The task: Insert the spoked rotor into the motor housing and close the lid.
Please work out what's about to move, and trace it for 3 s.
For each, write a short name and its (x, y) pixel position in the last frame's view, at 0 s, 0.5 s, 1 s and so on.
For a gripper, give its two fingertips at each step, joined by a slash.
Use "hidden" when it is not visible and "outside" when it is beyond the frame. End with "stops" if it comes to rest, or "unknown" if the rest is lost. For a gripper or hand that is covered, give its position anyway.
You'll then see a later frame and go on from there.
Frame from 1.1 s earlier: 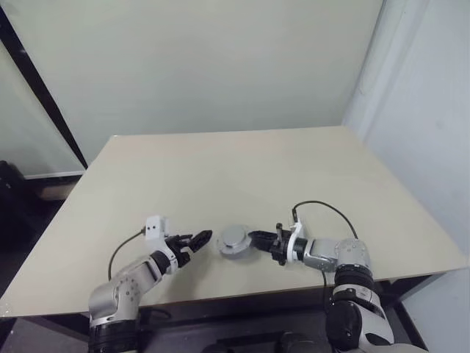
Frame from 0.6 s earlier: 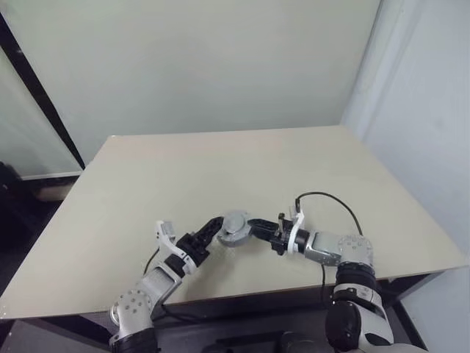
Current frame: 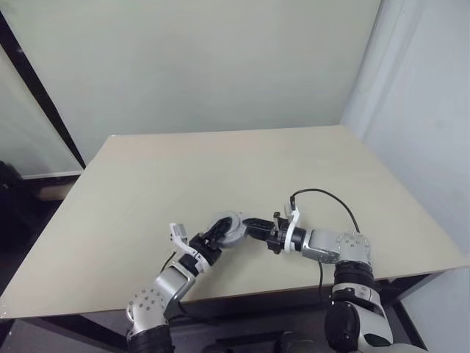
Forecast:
gray round motor housing: (228, 229) (228, 225) (228, 222) (184, 218) (173, 219) (170, 227) (169, 229)
left gripper: (230, 218)/(225, 229) (225, 215)/(224, 222) (224, 212)/(222, 217) (185, 209)/(185, 215) (173, 210)/(174, 218) (164, 217)/(167, 227) (164, 219)/(167, 230)
right gripper: (242, 221)/(244, 228) (240, 217)/(242, 224) (234, 210)/(241, 220) (232, 227)/(250, 214) (230, 238)/(247, 217) (233, 238)/(250, 217) (239, 235)/(257, 215)

